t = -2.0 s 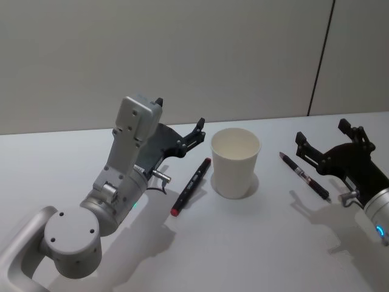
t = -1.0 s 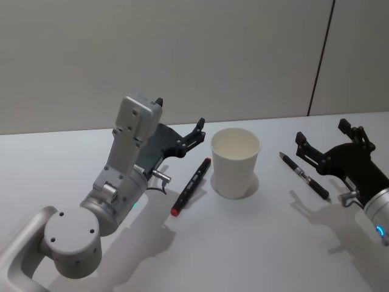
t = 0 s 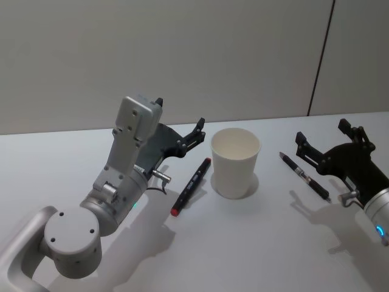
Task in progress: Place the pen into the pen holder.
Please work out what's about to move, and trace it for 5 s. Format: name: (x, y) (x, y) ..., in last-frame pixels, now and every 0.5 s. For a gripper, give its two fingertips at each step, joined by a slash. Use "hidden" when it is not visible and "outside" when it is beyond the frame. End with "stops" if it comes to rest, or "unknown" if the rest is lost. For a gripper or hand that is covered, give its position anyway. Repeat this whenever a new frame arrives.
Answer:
robot's right gripper: (299, 135)/(340, 122) (297, 130)/(338, 115) (301, 123)/(336, 106) (298, 129)/(328, 114) (285, 144)/(313, 130) (282, 153)/(308, 137) (277, 163)/(303, 146) (274, 170)/(301, 153) (275, 170)/(297, 156) (276, 170)/(296, 158) (277, 170)/(295, 159)

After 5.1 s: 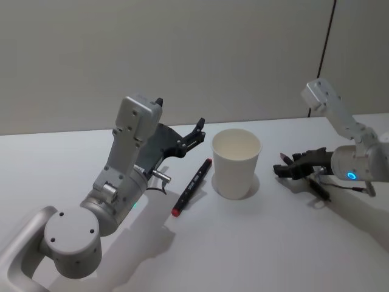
black ballpoint pen: (305, 177) (305, 177) (306, 178) (305, 178) (305, 178) (305, 178) (305, 177) (303, 169) (294, 138) (281, 101) (258, 64)
robot's right gripper: (278, 170)/(294, 159) (279, 169)/(293, 160) (281, 168)/(292, 161) (282, 167)/(291, 162) (284, 166)/(290, 163) (285, 166)/(289, 163) (286, 166)/(289, 163) (284, 154)/(288, 152) (277, 121)/(281, 118) (264, 77)/(269, 75) (244, 32)/(249, 30)

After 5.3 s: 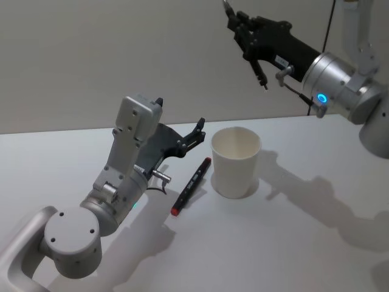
black ballpoint pen: (244, 43) (233, 69) (229, 89) (217, 95) (215, 102) (225, 111) (230, 119) (228, 145) (226, 160) stops
robot's right gripper: (230, 19)/(235, 17) (220, 47)/(224, 44) (214, 67)/(219, 64) (202, 74)/(206, 71) (201, 81)/(206, 78) (213, 93)/(217, 90) (218, 99)/(222, 96) (213, 103)/(226, 94) (207, 108)/(234, 90) (216, 99)/(248, 77) (252, 62)/(291, 36)

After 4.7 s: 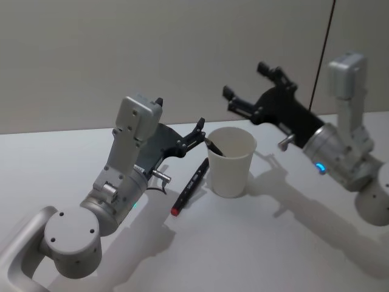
robot's left gripper: (161, 103)/(200, 122) (161, 103)/(200, 122) (161, 103)/(200, 122) (161, 103)/(200, 122) (161, 103)/(200, 122) (161, 103)/(200, 122) (161, 103)/(200, 122) (161, 103)/(200, 123) (149, 114)/(189, 130) (121, 129)/(164, 141) (132, 155)/(172, 170)
robot's right gripper: (226, 88)/(261, 64) (275, 39)/(319, 12) outside (316, 10)/outside (298, 45)/(340, 24) (284, 81)/(321, 65) (287, 92)/(322, 80) (304, 81)/(341, 72) (309, 77)/(347, 70) stops

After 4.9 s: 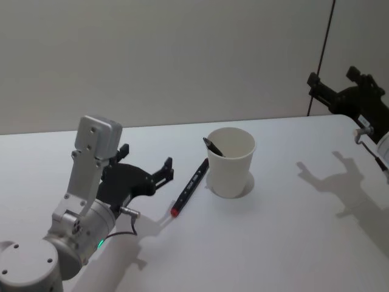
robot's left gripper: (129, 150)/(169, 164) (141, 169)/(180, 187) (146, 178)/(183, 197) (155, 183)/(192, 203) (164, 182)/(200, 202) (165, 187)/(201, 205) (164, 194)/(200, 211) (165, 195)/(201, 212) (165, 195)/(201, 212) (172, 197)/(194, 208) (179, 202)/(186, 205)

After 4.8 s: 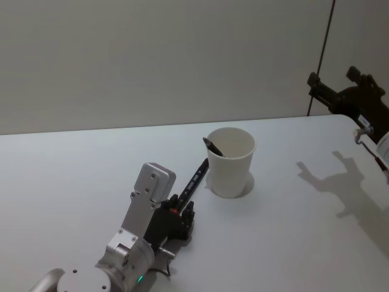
black marker with red ends: (191, 187) (194, 187) (194, 187) (181, 162) (172, 118) (173, 61) (172, 36) (171, 55) (168, 86) (166, 91) (165, 67)
robot's left gripper: (177, 200)/(189, 206) (179, 202)/(185, 205) (178, 201)/(184, 204) (166, 181)/(173, 183) (155, 142)/(162, 145) (155, 91)/(164, 95) (154, 62)/(164, 66) (153, 86)/(162, 89) (153, 115)/(161, 118) (152, 118)/(160, 120) (150, 92)/(158, 95)
robot's right gripper: (312, 76)/(350, 69) (312, 76)/(350, 69) (312, 76)/(350, 69) (312, 76)/(350, 69) (312, 76)/(350, 69) (312, 76)/(350, 69) (312, 76)/(350, 69) (310, 76)/(348, 69) (289, 69)/(322, 66) (262, 55)/(289, 57) (251, 52)/(275, 56)

